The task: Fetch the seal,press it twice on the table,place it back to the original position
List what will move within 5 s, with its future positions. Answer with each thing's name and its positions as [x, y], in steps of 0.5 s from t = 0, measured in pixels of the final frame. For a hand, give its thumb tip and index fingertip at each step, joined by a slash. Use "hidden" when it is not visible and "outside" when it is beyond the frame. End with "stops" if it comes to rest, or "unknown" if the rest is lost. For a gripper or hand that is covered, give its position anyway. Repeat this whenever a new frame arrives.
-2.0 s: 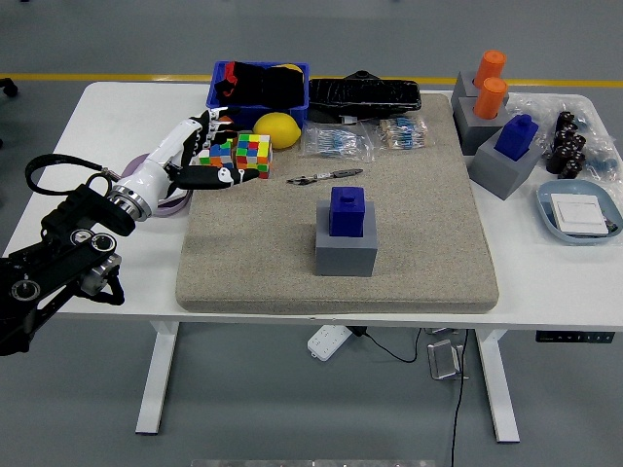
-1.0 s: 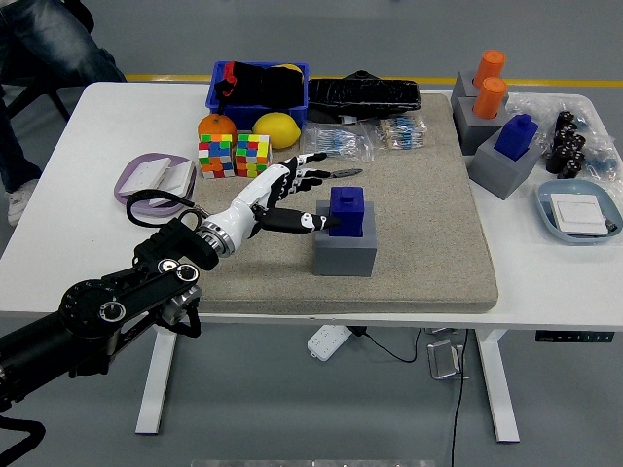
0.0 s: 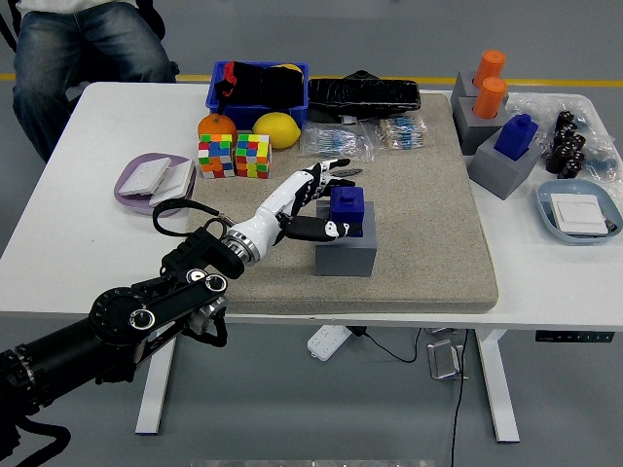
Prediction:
blue square seal: [347, 212] [347, 212] [346, 211] [346, 211] [339, 191] [301, 163] [261, 170] [246, 202] [242, 219] [237, 222] [240, 216]
black and white robot hand: [358, 230]/[349, 161] [360, 231]/[349, 166] [356, 222]/[347, 166] [355, 217]/[349, 168] [349, 195]/[339, 146] [311, 165]/[297, 117] [271, 173]/[256, 127] [257, 205]/[241, 161] [253, 223]/[238, 182] [248, 228]/[233, 188] [251, 222]/[235, 182]

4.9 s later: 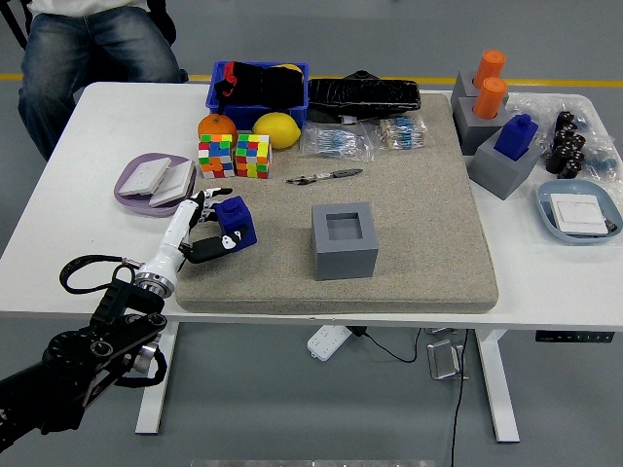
blue square seal: [236, 224] [260, 186] [329, 195] [352, 201] [351, 206] [349, 209] stops
black and white robot hand: [246, 230]/[231, 191] [270, 193]/[254, 149] [337, 206]/[333, 156] [360, 212]/[360, 161] [359, 217]/[359, 168] [357, 219]/[358, 170] [355, 222]/[357, 173] [357, 220]/[359, 170] [356, 221]/[360, 172] [355, 223]/[360, 174] [357, 226]/[362, 176]

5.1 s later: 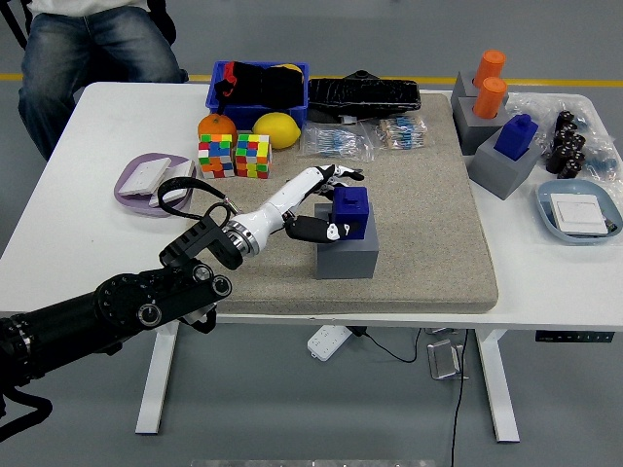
black and white robot hand: [357, 227]/[362, 177] [355, 228]/[358, 178] [355, 228]/[358, 177] [352, 231]/[356, 177] [349, 234]/[354, 178] [354, 238]/[347, 170] [307, 129]/[302, 113] [157, 47]/[142, 32] [83, 46]/[48, 23] [67, 44]/[26, 18] [57, 35]/[15, 9]

